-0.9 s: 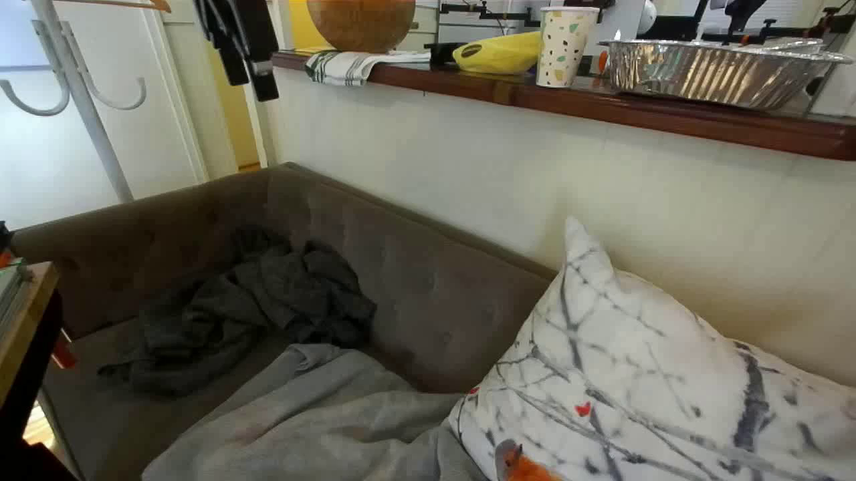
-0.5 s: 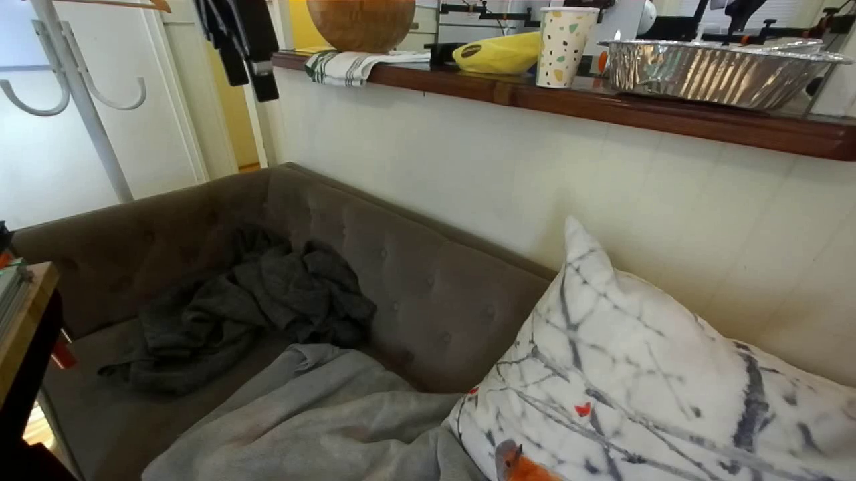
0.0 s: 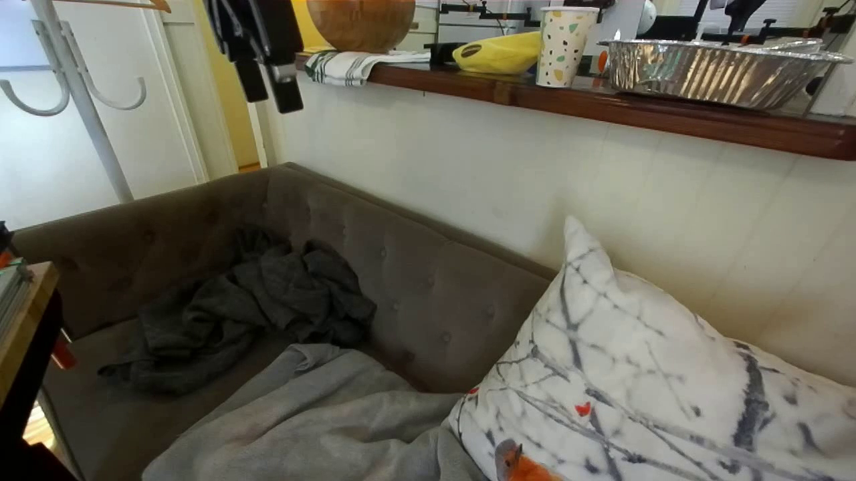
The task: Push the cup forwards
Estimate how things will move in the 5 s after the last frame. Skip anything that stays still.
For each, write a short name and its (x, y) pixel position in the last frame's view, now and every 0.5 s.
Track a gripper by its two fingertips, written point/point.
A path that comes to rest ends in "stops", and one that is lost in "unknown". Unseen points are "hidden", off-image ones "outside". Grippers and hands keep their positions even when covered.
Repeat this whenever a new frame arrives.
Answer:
gripper: (296, 110)/(265, 102) (406, 122)/(378, 123) (491, 108)/(491, 108) (530, 62)/(529, 62) (536, 60)/(535, 60) (560, 68)/(559, 68) (556, 51)/(555, 51) (558, 61)/(557, 61) (564, 62)/(563, 62) (557, 54)/(557, 54) (559, 56)/(559, 56)

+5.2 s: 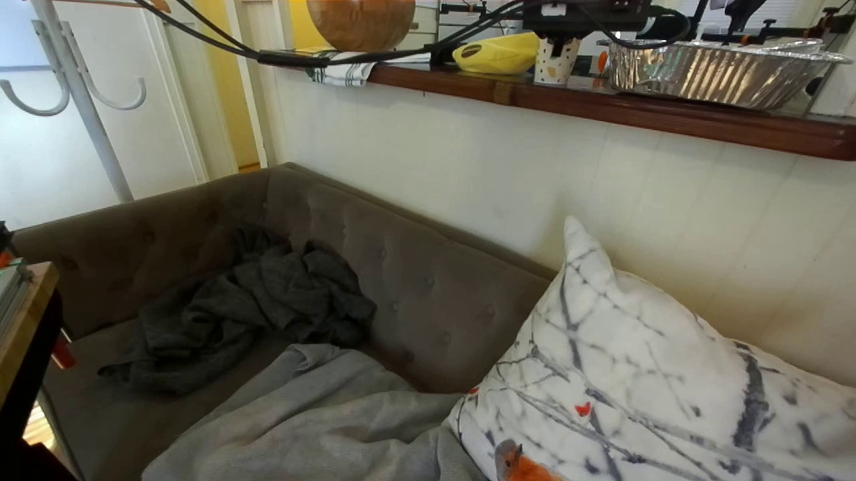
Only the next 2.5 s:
gripper: (558, 56)/(557, 56) (561, 57)/(560, 57) (568, 54)/(567, 54) (556, 58)/(556, 58) (542, 51)/(534, 49) (489, 49)/(456, 33)

